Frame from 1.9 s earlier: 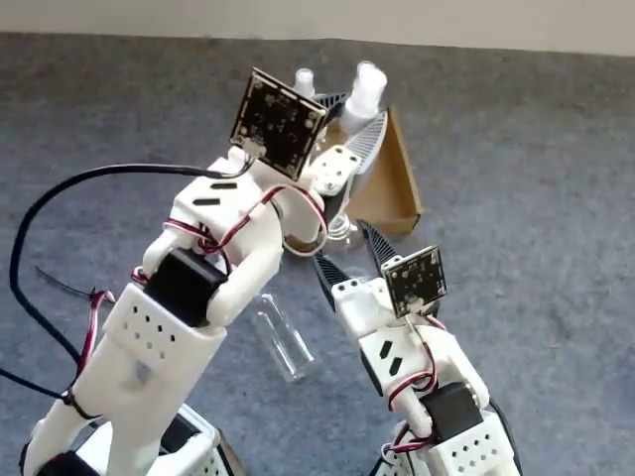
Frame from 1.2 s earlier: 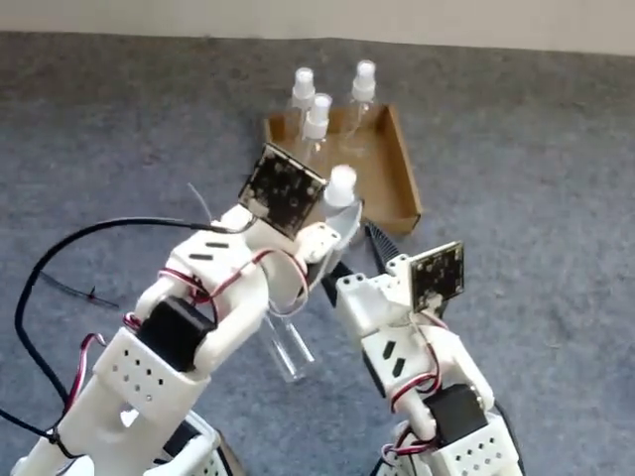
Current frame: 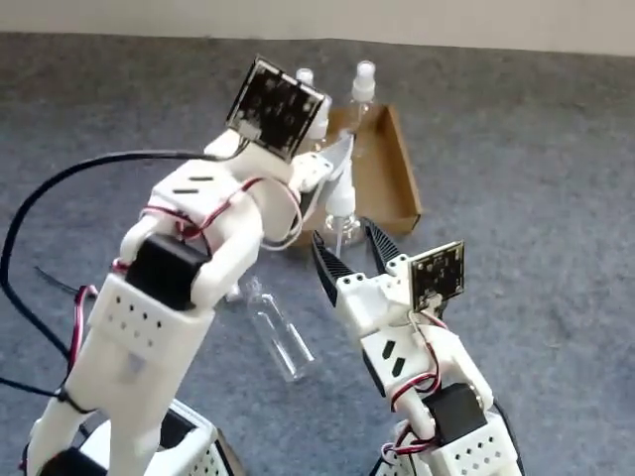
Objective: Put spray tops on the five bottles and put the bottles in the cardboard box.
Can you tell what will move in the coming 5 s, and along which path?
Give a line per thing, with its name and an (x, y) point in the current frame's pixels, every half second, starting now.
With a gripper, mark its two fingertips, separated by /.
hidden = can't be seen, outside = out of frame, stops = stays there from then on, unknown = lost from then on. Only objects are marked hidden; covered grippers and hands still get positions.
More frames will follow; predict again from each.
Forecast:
clear plastic bottle: (348, 248) (348, 248) (365, 245) (356, 196) (290, 179) (285, 199) (334, 166) (372, 148) (366, 160) stops
white spray top: (340, 194) (341, 194) (357, 193) (348, 140) (276, 118) (270, 142) (329, 113) (372, 99) (366, 118) stops
left gripper: (319, 128)/(353, 134) (329, 168)/(361, 174) (268, 175)/(299, 182) (238, 211)/(276, 226) (230, 229)/(286, 259) (232, 231)/(282, 256) (239, 238)/(276, 255) (246, 243)/(271, 251) stops
right gripper: (315, 232)/(364, 218) (315, 235)/(364, 218) (332, 225)/(381, 212) (323, 182)/(372, 170) (260, 164)/(307, 150) (249, 179)/(299, 164) (305, 142)/(353, 136) (347, 121)/(394, 121) (343, 137)/(388, 137) stops

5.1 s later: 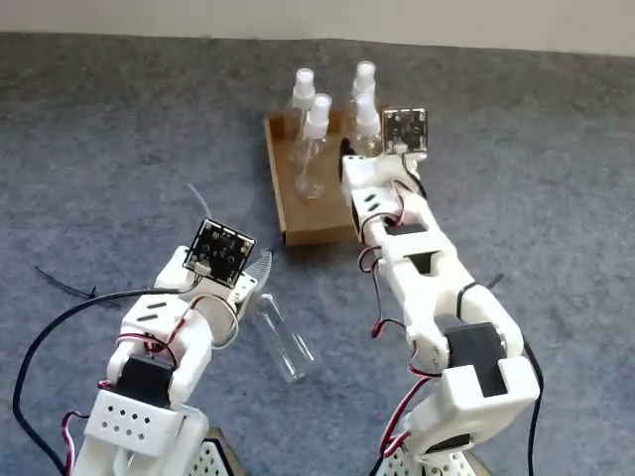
clear plastic bottle: (281, 333) (281, 333) (281, 333) (281, 333) (278, 334) (286, 337) (362, 328) (481, 308) (491, 313) stops
white spray top: (222, 265) (222, 265) (222, 265) (222, 265) (222, 265) (222, 265) (222, 265) (222, 265) (222, 265) (220, 264) (207, 262)
left gripper: (247, 243)/(271, 249) (247, 243)/(271, 249) (237, 238)/(262, 244) (164, 219)/(193, 221) (58, 240)/(86, 242) (43, 276)/(68, 279) (79, 274)/(101, 282) (159, 267)/(175, 284) (200, 267)/(224, 280) (200, 271)/(222, 278) (168, 255)/(189, 264)
right gripper: (344, 139)/(387, 140) (345, 140)/(388, 141) (343, 151)/(388, 150) (306, 252)/(346, 237) (251, 316)/(286, 297) (260, 320)/(295, 303) (336, 298)/(373, 291) (457, 268)/(497, 272) (473, 268)/(511, 275) stops

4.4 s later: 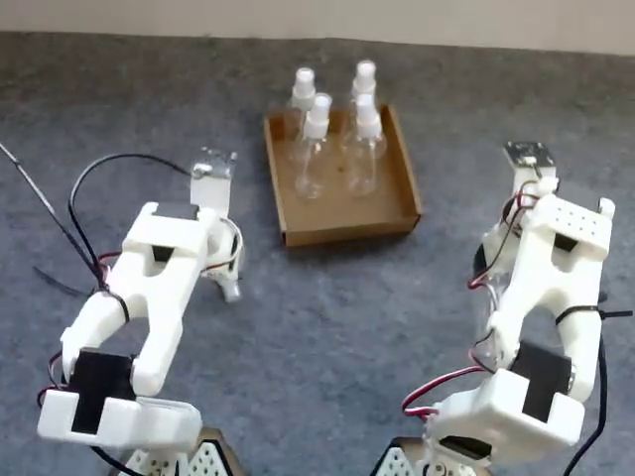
white spray top: (222, 265) (209, 263) (196, 261) (188, 256) (186, 245) (185, 234) (189, 233) (192, 233) (196, 234) (186, 239) (165, 261)
left gripper: (206, 275)/(229, 281) (175, 258)/(196, 267) (143, 241)/(162, 252) (130, 233)/(148, 247) (145, 238)/(163, 253) (160, 243)/(178, 260) (155, 226)/(180, 240) (161, 201)/(197, 211) (185, 243)/(214, 248) (173, 251)/(197, 267) (151, 274)/(176, 292)

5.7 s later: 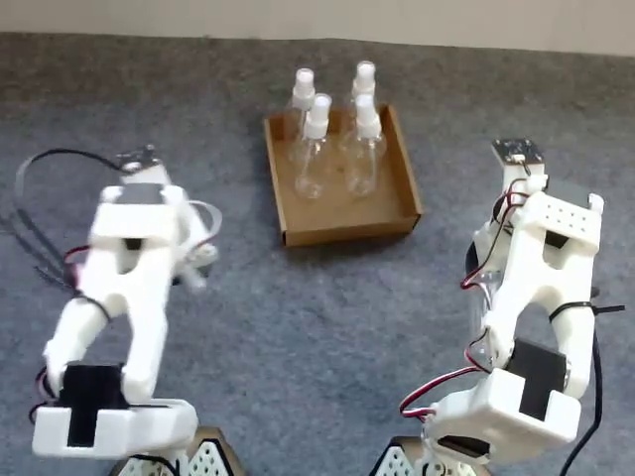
clear plastic bottle: (487, 313) (487, 313) (487, 313) (487, 313) (487, 313) (487, 313) (496, 310) (511, 305) (521, 302) (521, 303) (519, 288)
white spray top: (183, 260) (213, 265) (225, 268) (225, 268) (225, 269) (224, 270) (220, 269) (213, 267) (211, 269) (214, 273) (214, 273)
left gripper: (175, 282)/(206, 271) (200, 292)/(252, 286) (192, 277)/(239, 292) (207, 267)/(213, 309) (218, 266)/(219, 301) (220, 267)/(221, 296) (215, 265)/(223, 285) (207, 259)/(224, 270) (203, 258)/(226, 263) stops
right gripper: (469, 267)/(507, 274) (469, 267)/(507, 274) (469, 267)/(507, 274) (469, 267)/(507, 274) (469, 267)/(507, 274) (469, 267)/(507, 274) (473, 269)/(511, 271) (479, 273)/(517, 267) (484, 276)/(522, 267) (483, 278)/(522, 271) (481, 265)/(522, 259)

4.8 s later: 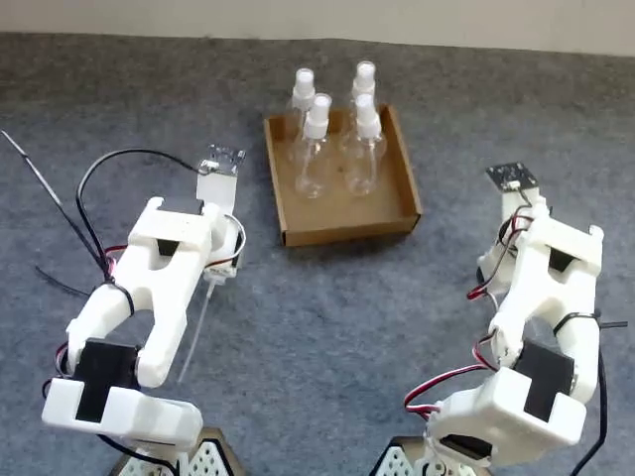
clear plastic bottle: (520, 304) (517, 264) (432, 246) (331, 251) (330, 259) (333, 257) (328, 248) stops
white spray top: (214, 273) (214, 273) (203, 207) (201, 109) (307, 102) (351, 138) (335, 152) (322, 165) (318, 179) (314, 194) (315, 201)
left gripper: (205, 262)/(228, 267) (205, 262)/(228, 267) (190, 188)/(219, 194) (184, 82)/(232, 90) (293, 68)/(344, 89) (341, 108)/(382, 127) (324, 130)/(362, 144) (302, 128)/(342, 141) (283, 114)/(327, 130) (278, 142)/(317, 155) (286, 173)/(319, 180)
right gripper: (481, 280)/(520, 272) (480, 244)/(525, 239) (399, 231)/(447, 223) (305, 254)/(351, 234) (300, 258)/(347, 237) (302, 258)/(350, 235) (300, 249)/(346, 221) (298, 242)/(343, 215) stops

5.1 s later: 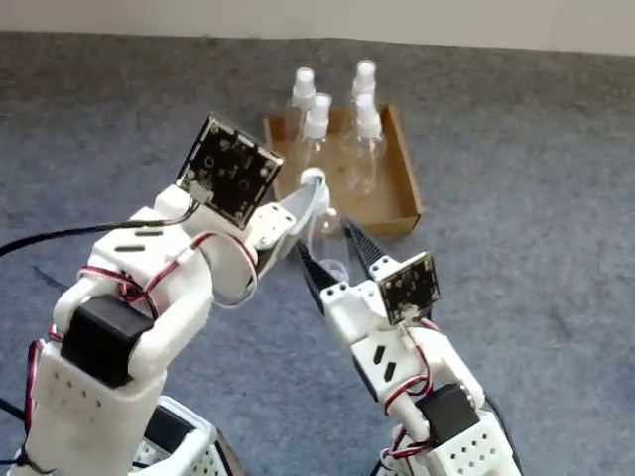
clear plastic bottle: (326, 245) (340, 244) (358, 164) (285, 165) (250, 187) (271, 184) (348, 159) (359, 184) (358, 193) (354, 195) (351, 196)
white spray top: (316, 199) (330, 189) (358, 97) (278, 95) (236, 117) (273, 118) (357, 97) (374, 141) (371, 154) (365, 156) (358, 158)
left gripper: (290, 172)/(321, 178) (296, 166)/(327, 174) (198, 207)/(231, 214) (210, 217)/(275, 245) (226, 218)/(282, 256) (214, 214)/(271, 244) (200, 214)/(262, 230) stops
right gripper: (297, 240)/(343, 218) (317, 251)/(359, 227) (329, 165)/(382, 153) (262, 168)/(310, 148) (225, 186)/(274, 166) (245, 179)/(295, 159) (322, 149)/(373, 137) (340, 174)/(385, 172) (339, 186)/(383, 184) (335, 189)/(379, 186) (331, 192)/(374, 187)

